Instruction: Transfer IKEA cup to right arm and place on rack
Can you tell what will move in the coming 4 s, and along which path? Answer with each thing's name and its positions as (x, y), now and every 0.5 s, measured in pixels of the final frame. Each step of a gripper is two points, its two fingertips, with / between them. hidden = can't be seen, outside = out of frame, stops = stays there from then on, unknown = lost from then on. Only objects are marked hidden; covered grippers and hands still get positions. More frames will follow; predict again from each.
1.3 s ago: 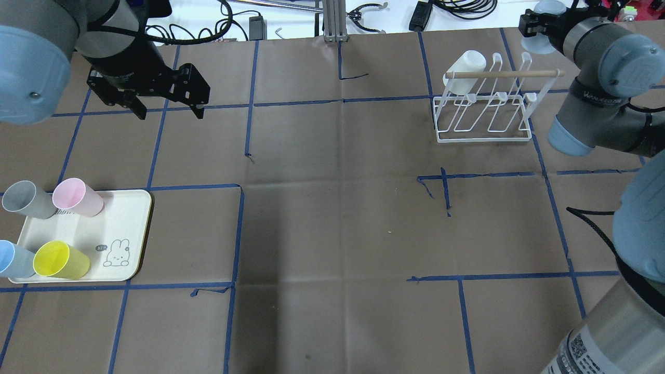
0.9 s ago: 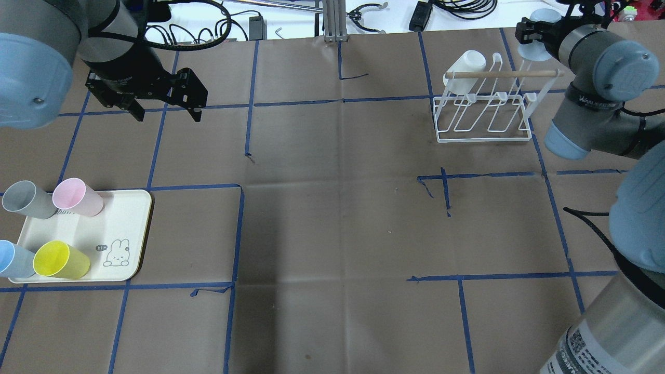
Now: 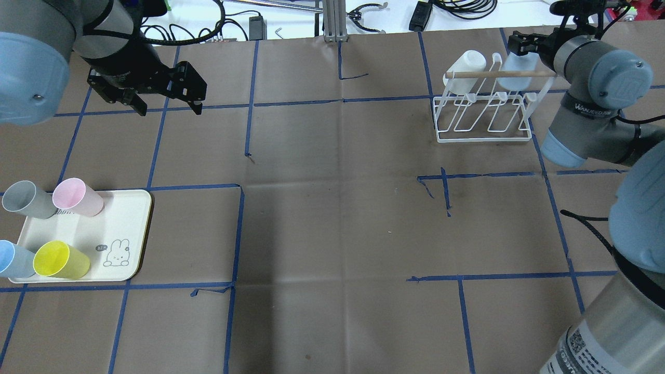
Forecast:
robot's right gripper: (515, 34)/(553, 31) (516, 27)/(557, 24) (516, 37)/(558, 36) (513, 48)/(557, 50) (479, 95)/(530, 95) (433, 122)/(488, 124) (427, 126)/(482, 127) stops

